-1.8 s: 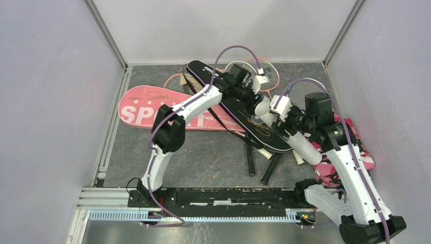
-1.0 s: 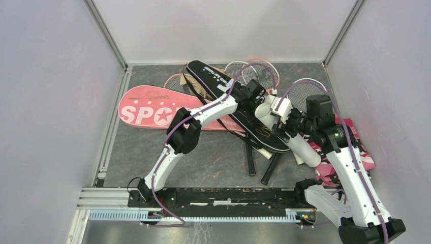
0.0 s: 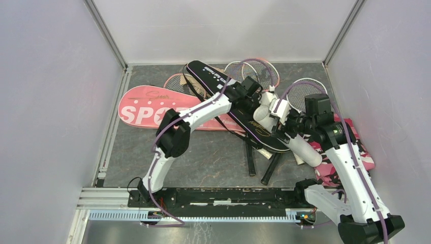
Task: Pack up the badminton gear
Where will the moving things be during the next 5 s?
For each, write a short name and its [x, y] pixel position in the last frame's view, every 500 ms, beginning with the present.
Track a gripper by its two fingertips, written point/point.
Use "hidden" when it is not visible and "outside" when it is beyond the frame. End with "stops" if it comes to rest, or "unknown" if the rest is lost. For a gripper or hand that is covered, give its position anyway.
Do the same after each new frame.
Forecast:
white shuttlecock tube: [288, 136] [286, 136] [283, 135] [281, 134] stops
robot's left gripper: [258, 121]/[258, 121] [235, 100]/[235, 100] [233, 99]/[233, 99] [241, 109]/[241, 109] [244, 114]/[244, 114] stops
robot's right gripper: [271, 133]/[277, 118] [267, 132]/[271, 118] [262, 132]/[264, 118] [260, 132]/[262, 118] stops

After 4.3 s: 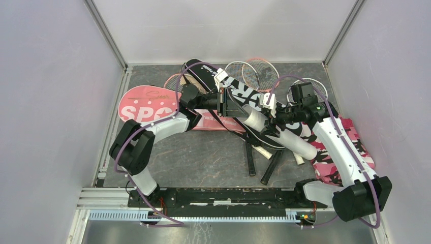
white shuttlecock tube: [279, 133] [278, 133] [278, 133] [278, 132] [278, 131] [278, 132] [279, 132] [281, 130] [288, 126] [295, 123] [304, 120]
robot's left gripper: [249, 115]/[249, 115] [248, 116]/[248, 116] [247, 115]/[247, 115] [246, 115]/[246, 115] [246, 114]/[245, 114] [244, 115]/[244, 117] [242, 112]/[243, 116] [237, 109]/[239, 114] [226, 104]/[230, 112] [236, 111]/[239, 123] [262, 112]/[265, 122]
robot's right gripper: [259, 132]/[261, 118] [259, 132]/[261, 118] [259, 132]/[260, 118] [258, 130]/[260, 116] [259, 129]/[261, 115] [259, 130]/[261, 116] [259, 130]/[261, 116] [259, 130]/[262, 116] [260, 126]/[264, 113] [276, 109]/[286, 99] [292, 100]/[305, 94]

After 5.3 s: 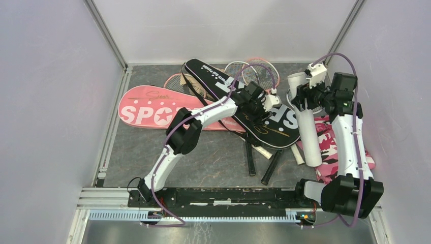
white shuttlecock tube: [304, 119] [304, 120] [304, 121] [303, 124] [290, 126] [276, 131] stops
clear tube lid: [258, 118] [258, 118] [258, 118] [251, 110] [230, 97] [233, 103] [236, 109] stops
robot's left gripper: [260, 117]/[263, 125] [260, 122]/[262, 127] [259, 125]/[259, 125] [255, 114]/[255, 114] [235, 99]/[235, 99] [237, 105]/[237, 105] [237, 110]/[237, 110] stops
robot's right gripper: [293, 100]/[306, 94] [293, 101]/[304, 95] [291, 102]/[303, 96] [289, 107]/[299, 99] [272, 117]/[279, 105] [256, 127]/[258, 113] [254, 128]/[256, 114] stops

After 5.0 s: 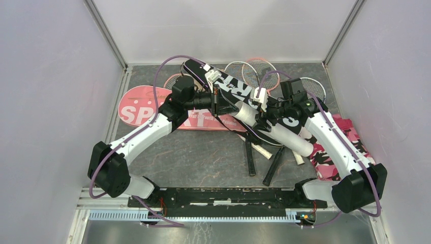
white shuttlecock tube: [273, 129] [273, 129] [273, 129] [274, 129] [274, 129] [276, 131] [261, 132] [231, 133] [202, 133] [197, 144] [194, 146]
clear tube lid: [238, 108] [238, 108] [238, 108] [238, 108] [238, 109] [240, 109] [223, 113] [192, 119] [160, 125] [151, 139] [148, 145]
robot's left gripper: [239, 110]/[239, 110] [240, 109]/[240, 109] [240, 110]/[240, 110] [239, 111]/[240, 112] [239, 112]/[240, 114] [240, 114]/[241, 116] [230, 103]/[234, 108] [187, 66]/[196, 67] [131, 60]/[145, 52] [118, 58]/[133, 50] [117, 53]/[134, 46]
robot's right gripper: [252, 126]/[254, 113] [252, 127]/[254, 113] [252, 127]/[254, 113] [253, 127]/[255, 113] [253, 127]/[256, 113] [254, 129]/[257, 116] [255, 121]/[258, 107] [243, 106]/[247, 90] [187, 134]/[186, 117] [173, 149]/[173, 135] [169, 153]/[169, 141]

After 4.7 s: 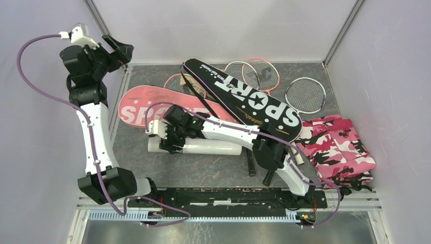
black racket bag: [246, 105] [246, 105] [246, 105] [246, 105] [246, 103] [244, 98] [237, 94] [225, 108] [222, 115] stops
robot's left gripper: [115, 54]/[132, 46] [122, 57]/[138, 50] [131, 60]/[146, 55] [160, 69]/[175, 70] [163, 72]/[178, 73] [163, 72]/[178, 74] [171, 63]/[185, 73] [200, 82]/[208, 97] [217, 103]/[224, 118] [215, 104]/[221, 116] [218, 107]/[224, 119]
robot's right gripper: [171, 152]/[171, 138] [168, 152]/[169, 140] [189, 132]/[193, 112] [240, 122]/[248, 107] [242, 119]/[245, 113] [248, 104]/[248, 104] [255, 92]/[255, 92] [248, 92]/[248, 92] [241, 100]/[241, 100] [242, 103]/[242, 103] [242, 105]/[242, 105]

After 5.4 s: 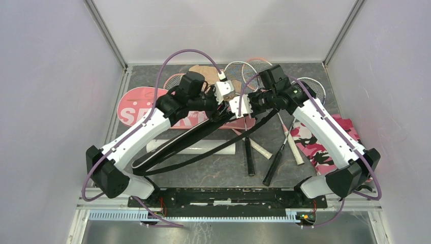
black racket bag: [222, 119] [217, 118] [214, 116] [212, 119] [211, 122] [211, 123] [211, 123] [214, 125] [219, 126] [221, 126] [218, 127]
robot's left gripper: [226, 105]/[230, 114] [236, 110]/[236, 110] [229, 97]/[229, 97] [219, 84]/[219, 84] [216, 93]/[216, 93] [218, 94]/[218, 94] [218, 95]/[218, 95] [220, 96]/[220, 96] [218, 95]/[218, 95] [210, 91]/[210, 91] [207, 91]/[207, 91]
robot's right gripper: [242, 107]/[242, 107] [246, 107]/[246, 100] [244, 95]/[251, 75] [240, 103]/[252, 88] [230, 111]/[242, 98] [222, 104]/[233, 94] [220, 103]/[231, 95] [227, 101]/[234, 98] [238, 103]/[238, 103] [244, 105]/[245, 105] [238, 107]/[248, 100]

